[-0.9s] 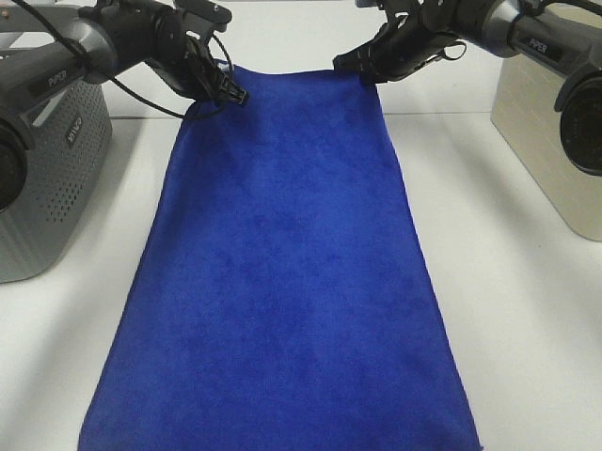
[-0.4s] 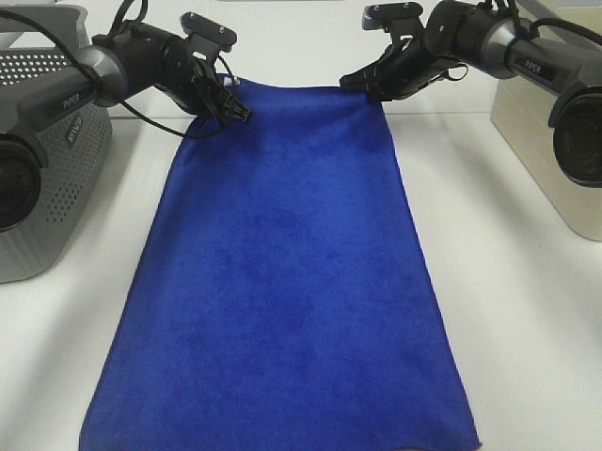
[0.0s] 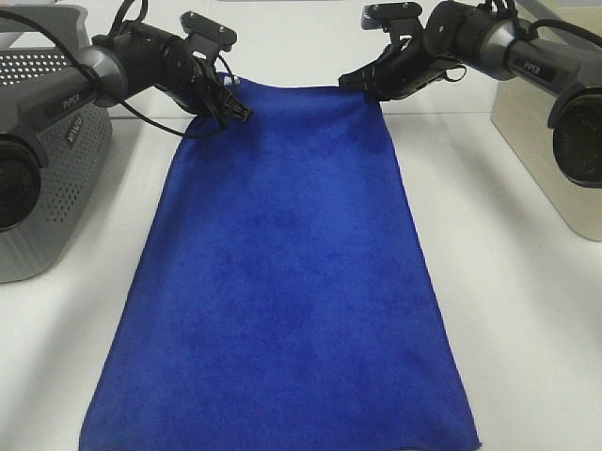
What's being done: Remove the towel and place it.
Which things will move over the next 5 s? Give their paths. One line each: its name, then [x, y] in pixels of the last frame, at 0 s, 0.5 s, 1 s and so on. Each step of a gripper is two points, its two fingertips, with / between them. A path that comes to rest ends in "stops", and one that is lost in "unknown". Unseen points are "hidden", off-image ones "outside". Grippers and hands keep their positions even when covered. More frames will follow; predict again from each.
left gripper: [218, 94]/[218, 94] [205, 104]/[205, 104] [187, 110]/[198, 111] [162, 109]/[203, 113] [148, 109]/[205, 115] outside outside outside outside outside outside
right gripper: [368, 96]/[368, 96] [376, 107]/[401, 106] [382, 107]/[424, 106] [385, 91]/[431, 92] [387, 81]/[435, 84] outside outside outside outside outside outside

